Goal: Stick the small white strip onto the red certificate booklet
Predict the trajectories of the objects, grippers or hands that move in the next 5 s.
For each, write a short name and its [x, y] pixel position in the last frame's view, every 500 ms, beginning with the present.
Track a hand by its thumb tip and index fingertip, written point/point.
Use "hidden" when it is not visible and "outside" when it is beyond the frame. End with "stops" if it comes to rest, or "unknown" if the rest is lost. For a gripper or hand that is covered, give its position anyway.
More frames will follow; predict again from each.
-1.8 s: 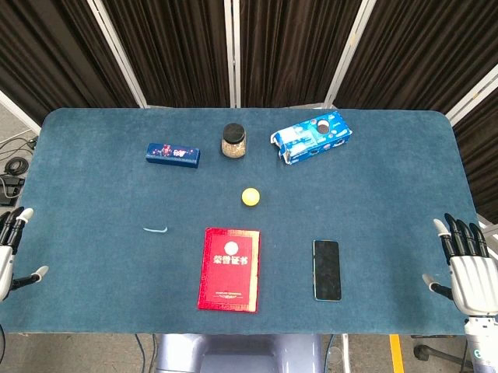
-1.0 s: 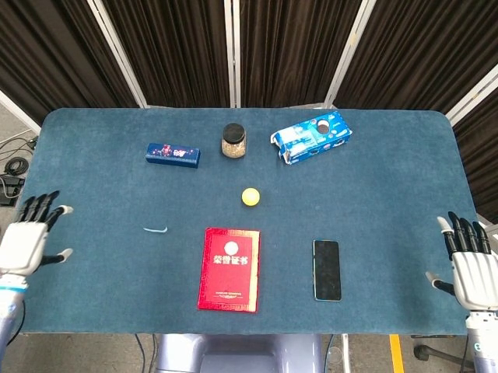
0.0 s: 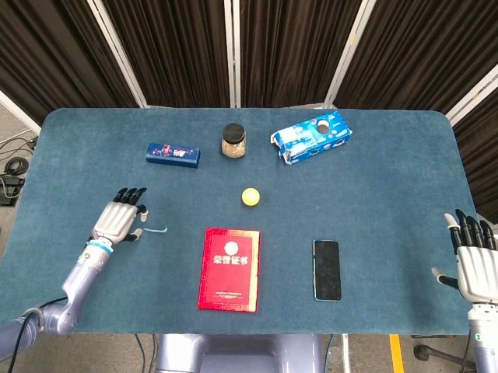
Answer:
small white strip: [156, 230] [156, 230] [156, 231] [174, 231] [208, 246] [225, 259] stops
left robot hand: [140, 231]/[144, 220] [144, 231]/[147, 224] [147, 232]/[149, 227] [166, 231]/[167, 227] [203, 243]/[207, 239] [221, 254]/[228, 250] [212, 248]/[242, 220] [145, 221]/[154, 167] [72, 237]/[57, 178] stops
right robot hand: [434, 270]/[447, 215] [436, 269]/[450, 215] [438, 269]/[452, 214] [437, 269]/[453, 214] [440, 268]/[456, 213] [441, 267]/[458, 212] [440, 269]/[456, 213] [432, 271]/[444, 216] [376, 251]/[363, 218] [293, 252]/[278, 238] [248, 263]/[235, 255]

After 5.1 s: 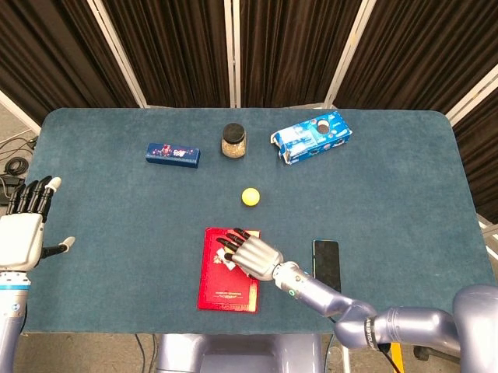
small white strip: [226, 259] [226, 260] [226, 260] [235, 263] [230, 265] [230, 265] [228, 265] [226, 265] [228, 266] [230, 267] [233, 267]
right robot hand: [241, 266]/[228, 259] [238, 268]/[228, 266] [240, 270]/[230, 268] [244, 272]/[234, 270] [237, 274]/[227, 270] [235, 274]/[225, 269] [235, 276]/[225, 271] [236, 277]/[225, 274] [237, 276]/[227, 273] [238, 275]/[229, 271] [234, 274]/[227, 260]

